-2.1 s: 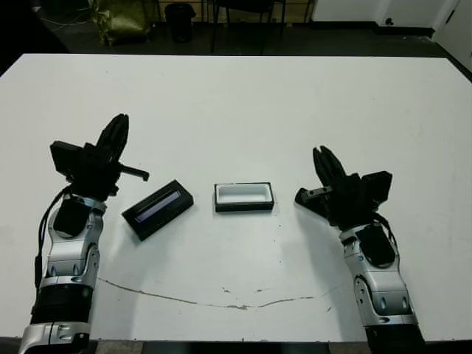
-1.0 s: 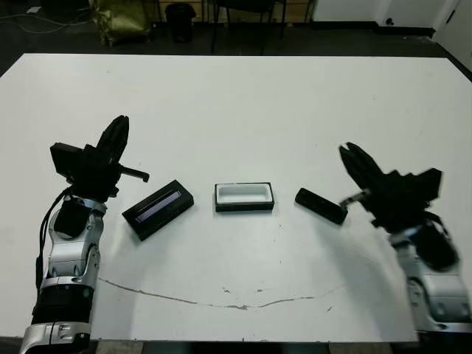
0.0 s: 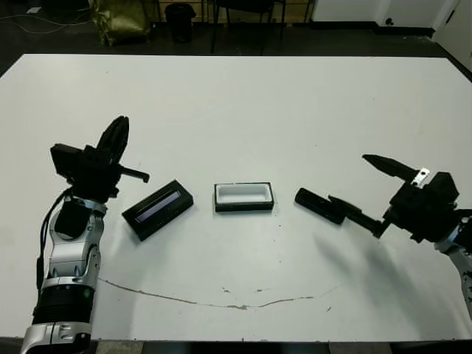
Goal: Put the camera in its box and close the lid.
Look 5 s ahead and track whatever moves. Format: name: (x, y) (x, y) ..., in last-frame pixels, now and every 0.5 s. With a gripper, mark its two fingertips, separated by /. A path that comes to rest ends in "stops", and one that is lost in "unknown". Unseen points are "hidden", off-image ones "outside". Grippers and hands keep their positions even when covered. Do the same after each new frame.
black handheld camera: (321, 206) (321, 206) (321, 206) (321, 206) (321, 206) (321, 204) (322, 196) (318, 195) (304, 182) (290, 170) (273, 166)
right gripper: (328, 196)/(362, 156) (323, 210)/(352, 173) (321, 216)/(347, 179) (318, 221)/(343, 181) (317, 221)/(340, 182) (312, 215)/(333, 180) (311, 201)/(323, 181) (306, 201)/(313, 184) (294, 186)/(298, 169) (281, 172)/(283, 153) (265, 168)/(266, 148)

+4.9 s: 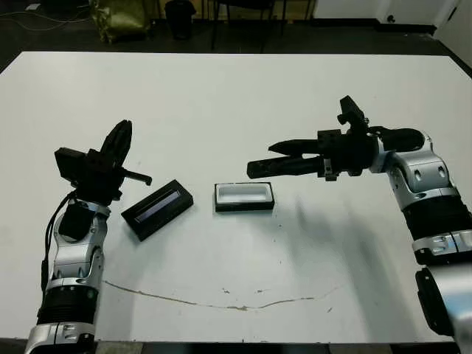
black handheld camera: (275, 167) (263, 162) (251, 171) (250, 184) (248, 190) (247, 192) (242, 193) (239, 195) (241, 194) stops
right gripper: (268, 169)/(268, 148) (256, 166)/(255, 145) (246, 174)/(243, 153) (245, 188)/(241, 168) (243, 194)/(240, 176) (242, 195)/(239, 178) (237, 197)/(235, 179) (236, 201)/(234, 180) (241, 198)/(237, 164) (246, 195)/(240, 147) (273, 131)/(291, 113)

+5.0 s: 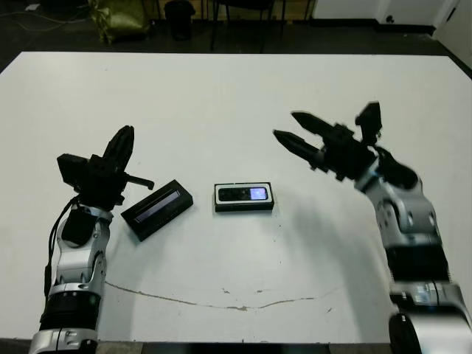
left gripper: (126, 125)/(133, 127) (105, 134)/(112, 136) (89, 147)/(96, 148) (102, 155)/(120, 170) (113, 163)/(143, 192) (123, 174)/(155, 210) (131, 181)/(156, 212) (134, 184)/(160, 217) (137, 187)/(164, 222) (141, 191)/(166, 224) (146, 196)/(168, 224)
right gripper: (273, 131)/(291, 113) (331, 150)/(338, 146) (344, 151)/(350, 148) (342, 152)/(349, 150) (341, 153)/(348, 151) (340, 154)/(347, 152) (338, 156)/(344, 154) stops

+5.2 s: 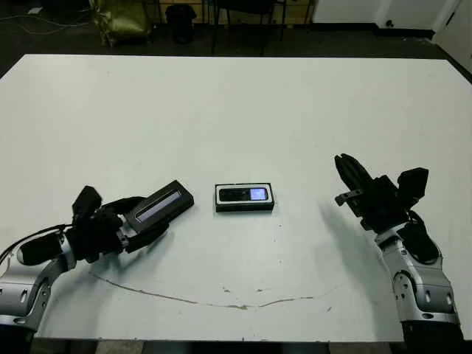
black box lid: (158, 210) (166, 214) (147, 187) (190, 153) (220, 174) (226, 175) (230, 179) (234, 182) (237, 183) (240, 185) (243, 188)
left gripper: (147, 198)/(169, 224) (159, 199)/(172, 229) (140, 174)/(154, 198) (182, 135)/(184, 171) (213, 156)/(216, 190) (219, 158)/(223, 191) (223, 162)/(225, 193) (227, 165)/(228, 195) (232, 165)/(232, 195) (234, 169)/(234, 198) (236, 172)/(237, 200)
right gripper: (336, 156)/(342, 153) (337, 156)/(344, 153) (336, 158)/(342, 156) (332, 160)/(339, 157) (331, 160)/(338, 158) (330, 162)/(336, 159) stops

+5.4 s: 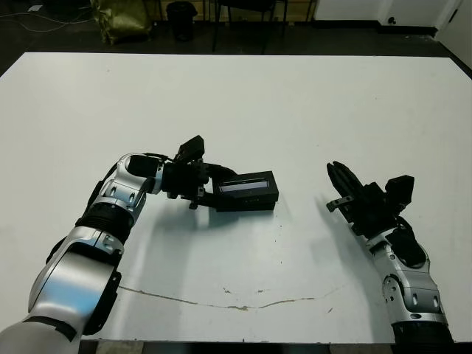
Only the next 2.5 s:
left gripper: (237, 175)/(239, 203) (239, 177)/(241, 206) (240, 179)/(242, 208) (242, 179)/(245, 211) (237, 162)/(246, 207) (202, 116)/(225, 159)

